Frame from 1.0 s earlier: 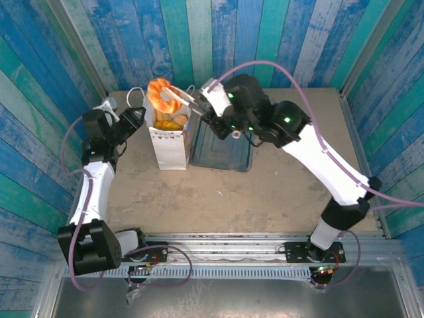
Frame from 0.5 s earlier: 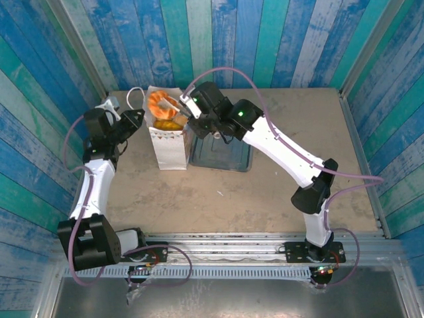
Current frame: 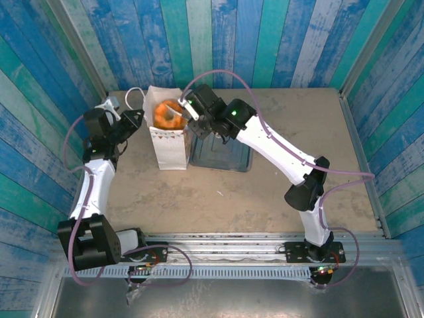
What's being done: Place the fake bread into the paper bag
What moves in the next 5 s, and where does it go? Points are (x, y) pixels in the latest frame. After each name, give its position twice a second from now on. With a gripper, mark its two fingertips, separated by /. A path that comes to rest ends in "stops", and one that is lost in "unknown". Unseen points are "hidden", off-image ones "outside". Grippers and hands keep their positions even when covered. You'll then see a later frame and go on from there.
metal tongs with white tips: (190, 117) (192, 114) (205, 106) (235, 128) (244, 143) (236, 148) (232, 147) (231, 148) (234, 150) stops
robot's left gripper: (141, 113)/(143, 111) (140, 114)/(144, 110) (130, 114)/(141, 104) (111, 142)/(126, 129) (118, 162)/(128, 144) (116, 161)/(126, 143) (117, 160)/(126, 143) (116, 160)/(126, 143) (116, 160)/(126, 143) (114, 159)/(124, 142) (109, 156)/(122, 140)
robot's right gripper: (194, 124)/(201, 117) (192, 120)/(200, 112) (207, 112)/(216, 103) (244, 132)/(254, 126) (243, 155)/(251, 150) (238, 154)/(246, 149) (234, 153)/(241, 148) (230, 153)/(239, 147) (230, 156)/(242, 147) (232, 158)/(249, 147) (255, 135)/(278, 127)

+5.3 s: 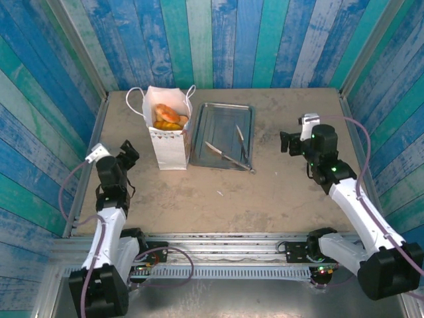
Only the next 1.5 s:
robot's left gripper: (111, 156)/(128, 142) (116, 152)/(136, 143) (125, 151)/(146, 147) (129, 142)/(151, 140)
robot's right gripper: (282, 133)/(307, 130) (302, 147)/(328, 148) (297, 146)/(321, 146) (291, 144)/(315, 143)

